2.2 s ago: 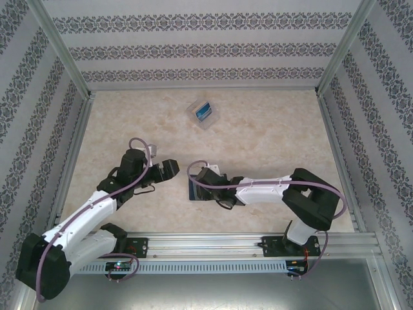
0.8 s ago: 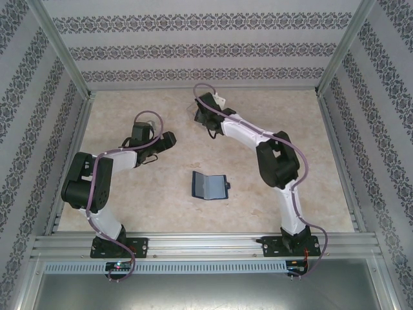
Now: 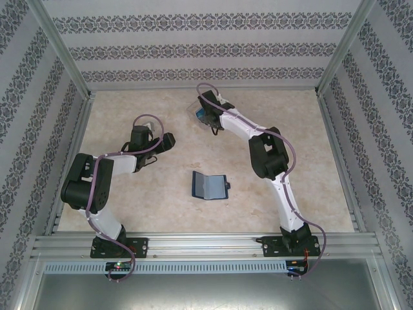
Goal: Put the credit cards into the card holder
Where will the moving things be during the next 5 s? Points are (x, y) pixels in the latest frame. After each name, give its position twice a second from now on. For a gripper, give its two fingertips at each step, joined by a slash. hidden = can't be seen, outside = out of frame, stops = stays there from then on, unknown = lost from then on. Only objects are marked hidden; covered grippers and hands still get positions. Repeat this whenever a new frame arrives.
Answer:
clear plastic card stand: (203, 114) (203, 114) (203, 114) (203, 115) (204, 121) (208, 130) (211, 133) (211, 133) (213, 133) (216, 132) (219, 132)
blue credit card: (203, 112) (203, 112) (203, 112) (203, 113) (205, 120) (209, 129) (212, 131) hidden hidden hidden hidden
robot's right gripper: (211, 119)/(219, 122) (215, 124)/(224, 128) (209, 114)/(219, 118) (208, 118)/(217, 122) (211, 125)/(216, 126) (217, 134)/(221, 133) (218, 125)/(227, 123) (199, 130)/(211, 127) (209, 130)/(221, 127) (213, 127)/(222, 125) (217, 126)/(217, 126)

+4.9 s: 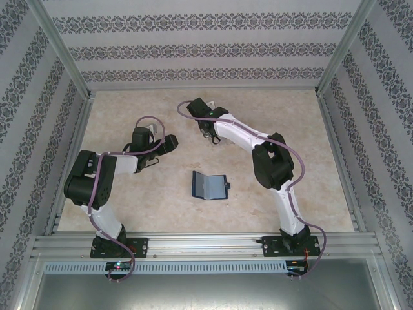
dark blue card holder wallet: (210, 186) (210, 186) (210, 186) (209, 186) (209, 187) (205, 188) (201, 189) (200, 189) stops
orange credit card: hidden hidden (228, 156) (222, 167) (211, 185) (208, 186) (205, 188) (203, 188) (200, 188) (196, 186) (192, 187)
robot's left gripper: (160, 146)/(175, 140) (159, 147)/(175, 141) (166, 146)/(180, 142) (179, 175)/(189, 174) (184, 186)/(189, 185) (175, 185)/(180, 184) (183, 188)/(185, 188) (178, 190)/(179, 190) stops
robot's right gripper: (217, 126)/(218, 126) (221, 124)/(221, 124) (234, 138)/(234, 138) (223, 177)/(223, 177) (218, 184)/(218, 184) (215, 186)/(216, 186) (212, 188)/(212, 188) (208, 189)/(208, 189) (208, 188)/(208, 188) (204, 185)/(204, 185) (198, 188)/(198, 188)

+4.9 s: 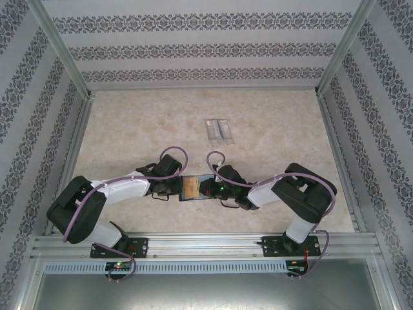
robot's right gripper: (199, 188)/(199, 188) (195, 188)/(195, 188) (196, 188)/(196, 189) (201, 187)/(207, 188) (202, 189)/(208, 190) (203, 189)/(203, 189) (203, 185)/(203, 185) (204, 181)/(205, 181) (201, 183)/(210, 184) (204, 187)/(214, 189) (205, 189)/(210, 190)

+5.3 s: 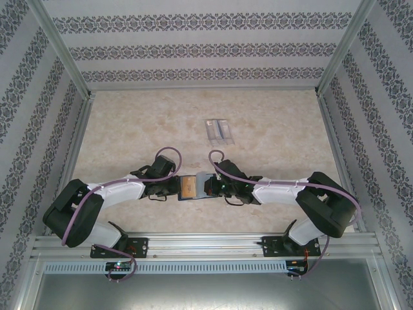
robot's left gripper: (177, 188)/(179, 188) (168, 183)/(172, 182) (169, 188)/(170, 187) (171, 191)/(173, 191) (173, 192)/(174, 191) (174, 192)/(175, 191) (167, 189)/(175, 186) (168, 191)/(176, 188) (168, 191)/(175, 188) (168, 191)/(176, 188) (153, 183)/(168, 179)
robot's right gripper: (205, 187)/(205, 187) (194, 184)/(194, 184) (187, 186)/(187, 186) (197, 187)/(197, 187) (193, 190)/(194, 190) (187, 193)/(189, 193) (181, 195)/(189, 192) (189, 189)/(193, 188) (184, 193)/(188, 191) (199, 165)/(209, 164) (208, 132)/(224, 130)

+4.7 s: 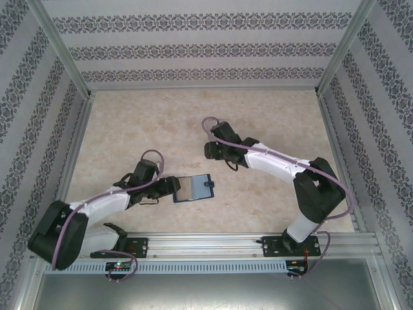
clear plastic card stand: (219, 132) (219, 132) (222, 132) (226, 131) (228, 130) (228, 130) (231, 130) stops
orange card with black stripe: hidden hidden hidden hidden hidden hidden hidden (215, 165) (201, 184) (197, 187) (199, 187)
robot's left gripper: (167, 190)/(179, 186) (152, 184)/(167, 179) (151, 185)/(167, 180) (151, 187)/(167, 182) (152, 189)/(168, 184) (152, 189)/(168, 184) (152, 188)/(168, 184) (154, 189)/(170, 184) (157, 188)/(171, 185) (168, 191)/(175, 190) (169, 191)/(174, 190)
robot's right gripper: (209, 151)/(220, 150) (209, 130)/(226, 126) (219, 128)/(232, 124) (224, 126)/(234, 122) (228, 124)/(231, 123) (227, 125)/(227, 125) (230, 124)/(230, 124) (214, 167)/(214, 167) (203, 180)/(203, 180) (200, 184)/(200, 184) (205, 184)/(205, 184)

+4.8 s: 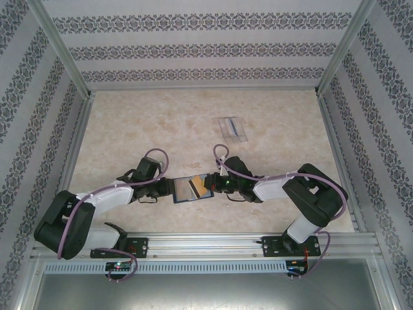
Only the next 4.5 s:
orange card with black stripe: (198, 187) (200, 187) (199, 187) (199, 187) (201, 188) (199, 188) (195, 189) (192, 187) (190, 186) (189, 188)
robot's right gripper: (203, 183)/(203, 183) (205, 184)/(205, 184) (203, 185)/(203, 185) (203, 184)/(203, 184) (205, 185)/(205, 185) (205, 185)/(205, 185) (200, 186)/(200, 186) (198, 183)/(198, 183) stops

